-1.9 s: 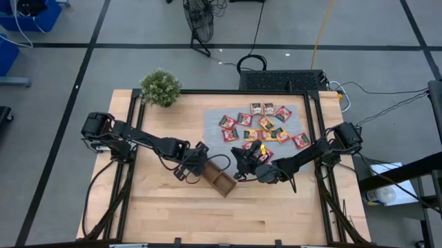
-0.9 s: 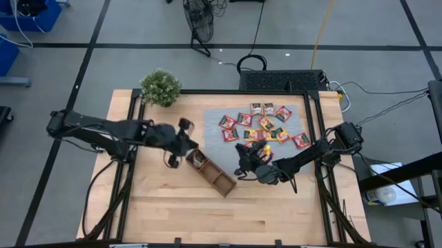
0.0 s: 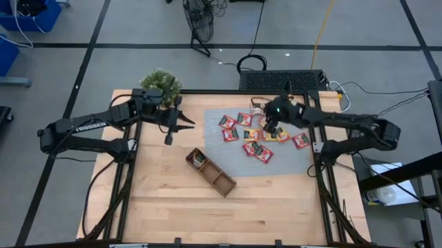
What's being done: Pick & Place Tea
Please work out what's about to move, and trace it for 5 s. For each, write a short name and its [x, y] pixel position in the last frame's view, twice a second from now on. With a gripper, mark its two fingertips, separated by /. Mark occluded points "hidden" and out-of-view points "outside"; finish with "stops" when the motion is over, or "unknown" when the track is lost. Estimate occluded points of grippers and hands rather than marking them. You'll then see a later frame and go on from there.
beige tea packet: hidden hidden hidden hidden hidden [229, 119] [225, 124] [223, 127] [218, 129] [210, 134] [203, 140]
robot's left gripper: [196, 124]/[195, 127] [196, 124]/[195, 128] [197, 123]/[196, 127] [197, 123]/[196, 127] [197, 123]/[196, 127] [199, 121]/[199, 125] [210, 108]/[211, 111] [219, 115]/[220, 121] [220, 122]/[221, 128] [221, 123]/[221, 124] [195, 144]/[195, 145]
robot's right gripper: [264, 114]/[268, 108] [265, 117]/[267, 111] [266, 115]/[268, 109] [267, 110]/[267, 110] [257, 107]/[257, 107] [231, 127]/[231, 127] [223, 131]/[223, 131] [220, 134]/[220, 134] stops

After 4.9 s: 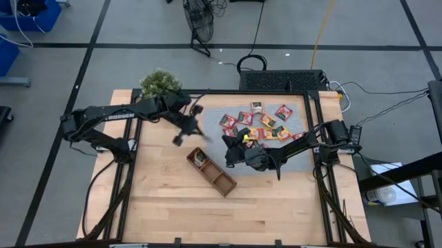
beige tea packet: [204, 137] [199, 149] [197, 157] stops
robot's left gripper: [203, 135]/[203, 136] [192, 151]/[192, 151] [195, 157]/[195, 157] [198, 155]/[198, 155] [199, 154]/[199, 154] [202, 153]/[200, 154] [205, 145]/[201, 150] [205, 125]/[203, 131] stops
robot's right gripper: [222, 136]/[222, 136] [223, 134]/[223, 134] [223, 134]/[223, 134] [223, 134]/[223, 134] [223, 135]/[223, 135] [223, 135]/[223, 135] [225, 129]/[226, 128] [252, 115]/[254, 109] [257, 116]/[258, 111] [255, 114]/[256, 111] [254, 112]/[254, 112]

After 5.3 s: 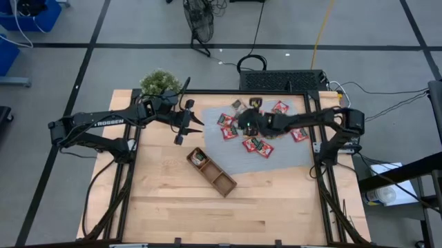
beige tea packet: [239, 106] [232, 111] [225, 115] [220, 121] [211, 135] [196, 157] stops
robot's left gripper: [205, 126]/[203, 132] [211, 117]/[212, 122] [217, 116]/[218, 123] [217, 118]/[217, 119] [203, 138]/[203, 138] [191, 155]/[191, 155] [194, 161]/[194, 161] [197, 159]/[195, 160] [200, 152]/[197, 156] [195, 135]/[192, 141] [191, 127]/[188, 132]
robot's right gripper: [246, 111]/[246, 111] [230, 121]/[230, 121] [229, 120]/[229, 120] [228, 121]/[228, 121] [228, 131]/[228, 131] [231, 130]/[231, 130] [231, 130]/[231, 130] [231, 130]/[231, 130] [231, 130]/[231, 130] [235, 129]/[235, 129] [247, 128]/[247, 128]

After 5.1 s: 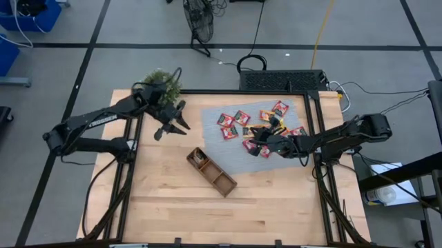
robot's left gripper: [190, 130]/[187, 135] [179, 125]/[177, 131] [175, 120]/[175, 126] stops
robot's right gripper: [250, 127]/[250, 127] [254, 129]/[255, 129] [252, 126]/[254, 123] [254, 130]/[259, 128] [252, 132]/[256, 131] [248, 131]/[253, 129] [241, 126]/[244, 122] [245, 130]/[246, 123] [248, 136]/[249, 130] [246, 132]/[246, 132] [239, 123]/[239, 123]

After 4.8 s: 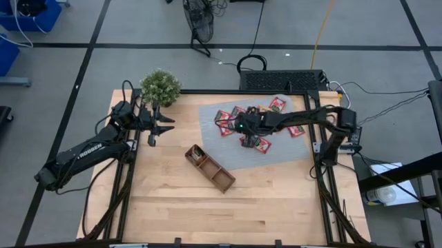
yellow tea packet: hidden [244, 124] [240, 123] [236, 123] [232, 122] [227, 119] [222, 116] [220, 115] [220, 115] [215, 125] [205, 148]
robot's left gripper: [176, 122]/[175, 127] [176, 122]/[175, 127] [176, 122]/[175, 127] [176, 122]/[175, 127] [175, 119]/[174, 125] [173, 116]/[172, 122] [185, 106]/[186, 109] [215, 116]/[217, 123] [220, 113]/[222, 120] [217, 113]/[217, 114] [200, 129]/[200, 129]
robot's right gripper: [243, 128]/[243, 128] [243, 117]/[244, 113] [244, 130]/[246, 121] [245, 128]/[245, 127] [234, 125]/[234, 125] [221, 124]/[221, 124] [220, 118]/[220, 118] [221, 117]/[221, 117] [221, 118]/[221, 118] [220, 123]/[220, 122] [216, 132]/[218, 127]

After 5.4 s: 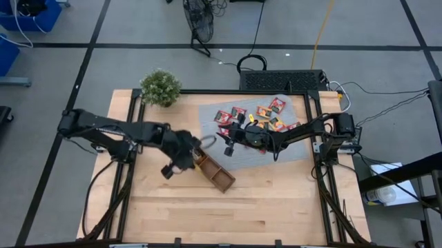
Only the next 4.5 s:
yellow tea packet: [197, 167] [207, 170] hidden hidden hidden hidden hidden hidden hidden [215, 162]
robot's left gripper: [195, 168]/[195, 168] [204, 169]/[204, 169] [207, 167]/[206, 167] [209, 166]/[209, 166] [214, 165]/[212, 166] [215, 161]/[212, 163] [217, 159]/[216, 160] [215, 155]/[212, 158] [218, 152]/[210, 159] [223, 144]/[216, 154]
robot's right gripper: [216, 132]/[218, 126] [217, 133]/[219, 128] [231, 138]/[233, 133] [243, 137]/[245, 132] stops

